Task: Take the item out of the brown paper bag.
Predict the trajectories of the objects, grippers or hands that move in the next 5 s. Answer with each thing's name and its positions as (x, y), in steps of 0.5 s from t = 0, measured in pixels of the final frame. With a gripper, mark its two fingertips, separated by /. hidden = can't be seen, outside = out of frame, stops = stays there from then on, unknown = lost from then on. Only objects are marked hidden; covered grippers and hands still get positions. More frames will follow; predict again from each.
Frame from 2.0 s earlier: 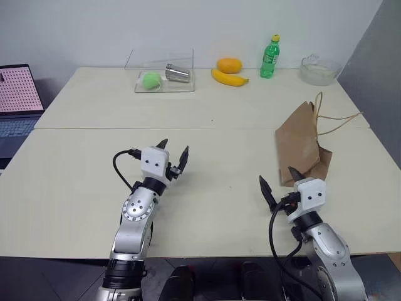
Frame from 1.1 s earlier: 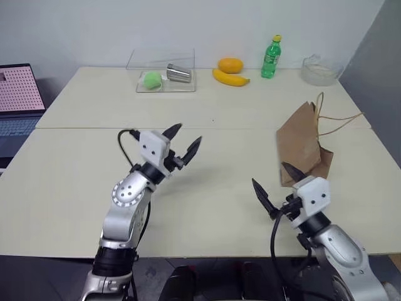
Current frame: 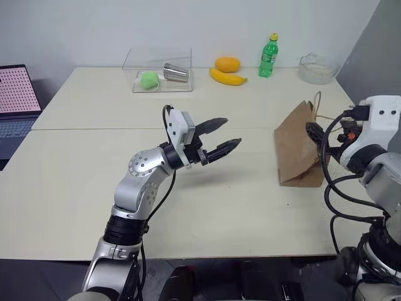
brown paper bag: (301, 145) (301, 145) (301, 145) (305, 144) (310, 143) (272, 129) (234, 116) (219, 118) (212, 121) (204, 119) (206, 123)
left gripper: (227, 119)/(241, 139) (229, 119)/(243, 140) (232, 119)/(245, 139) (230, 117)/(243, 138) (227, 116)/(241, 136) (207, 123)/(224, 140) (186, 129)/(207, 143) (171, 127)/(195, 138) (164, 126)/(188, 137) stops
right gripper: (307, 124)/(341, 121) (303, 142)/(336, 142) (307, 126)/(339, 127) (318, 110)/(336, 112) (330, 97)/(334, 98) (283, 78)/(286, 78) (236, 60)/(239, 59) (214, 66)/(217, 65) (205, 70)/(208, 69) (188, 64)/(190, 62) (188, 68)/(190, 66)

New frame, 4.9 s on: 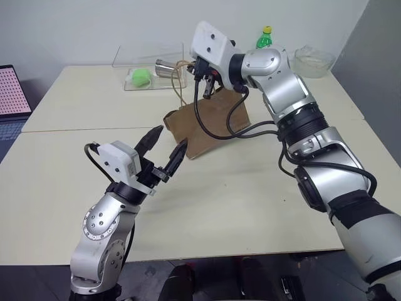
brown paper bag: (208, 122) (197, 129) (210, 125) (207, 132) (210, 132) (212, 132) (213, 132) (213, 132) (212, 140) (213, 166) (214, 172)
left gripper: (163, 125)/(187, 139) (165, 124)/(190, 135) (168, 124)/(190, 137) (169, 124)/(192, 137) (173, 123)/(196, 136) (176, 122)/(199, 135) (180, 93)/(191, 101) (180, 98)/(182, 102) (184, 130)/(184, 133) (176, 168)/(176, 171) (183, 189)/(180, 203)
right gripper: (187, 68)/(190, 66) (190, 71)/(192, 69) (199, 77)/(202, 75) (199, 83)/(202, 82) (214, 95)/(222, 82) (228, 106)/(242, 82) (238, 146)/(259, 123) (242, 163)/(268, 145) (241, 178)/(265, 159) (242, 191)/(263, 172) (241, 206)/(260, 184)

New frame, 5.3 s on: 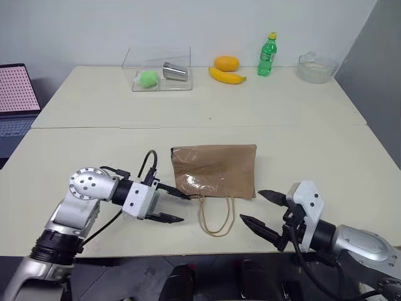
brown paper bag: (214, 172) (214, 172) (214, 172) (214, 172) (214, 170) (216, 164) (217, 161) (218, 158) (221, 150) (220, 150) (218, 151)
left gripper: (190, 199)/(184, 220) (210, 207)/(203, 226) (224, 216)/(219, 229) (230, 214)/(228, 217) (234, 191)/(233, 194) (241, 163)/(240, 166) (241, 154)/(240, 158) (241, 141)/(240, 144) (240, 98)/(240, 102) (240, 101)/(240, 104) (241, 103)/(241, 107)
right gripper: (240, 214)/(258, 192) (242, 219)/(261, 195) (243, 224)/(262, 201) (243, 230)/(261, 205) (234, 232)/(250, 204) (208, 237)/(217, 201) (203, 230)/(209, 204) (213, 214)/(214, 210) (219, 214)/(220, 211) (219, 210)/(223, 197) (220, 207)/(225, 184)

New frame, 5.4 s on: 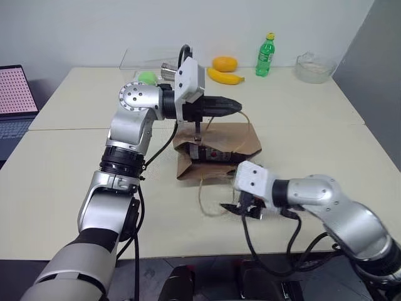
brown paper bag: (217, 151) (218, 152) (217, 150) (217, 152) (217, 154) (216, 152) (213, 150) (210, 147) (209, 145) (204, 144) (202, 138)
red ketchup bottle with white cap: (219, 154) (219, 153) (219, 150) (218, 151) (218, 151) (223, 137) (236, 101) (250, 66) (297, 86) (311, 160) (311, 160)
left gripper: (241, 105)/(241, 109) (240, 92)/(240, 96) (238, 79)/(238, 83) (239, 77)/(240, 81) (240, 75)/(241, 79) (238, 75)/(238, 78) (232, 76)/(232, 80) (226, 77)/(226, 81) (224, 78)/(224, 82) (223, 77)/(224, 83) (209, 72)/(214, 87)
right gripper: (220, 204)/(227, 173) (215, 188)/(222, 159) (206, 168)/(213, 142) (210, 167)/(214, 141) (213, 165)/(216, 141) (218, 152)/(222, 127) (227, 120)/(239, 92) (237, 88)/(256, 57) (283, 106)/(302, 77) (300, 172)/(312, 151) (276, 165)/(293, 144)

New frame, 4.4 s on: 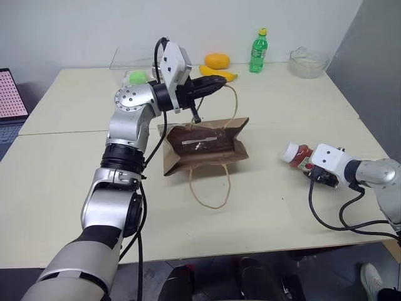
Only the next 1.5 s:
brown paper bag: (204, 145) (202, 139) (201, 133) (197, 125)
left gripper: (226, 78)/(226, 82) (211, 73)/(216, 86) (197, 67)/(207, 90) (174, 63)/(192, 91)
right gripper: (305, 174)/(316, 153) (281, 167)/(297, 145) (257, 159)/(277, 138) (240, 148)/(264, 126)

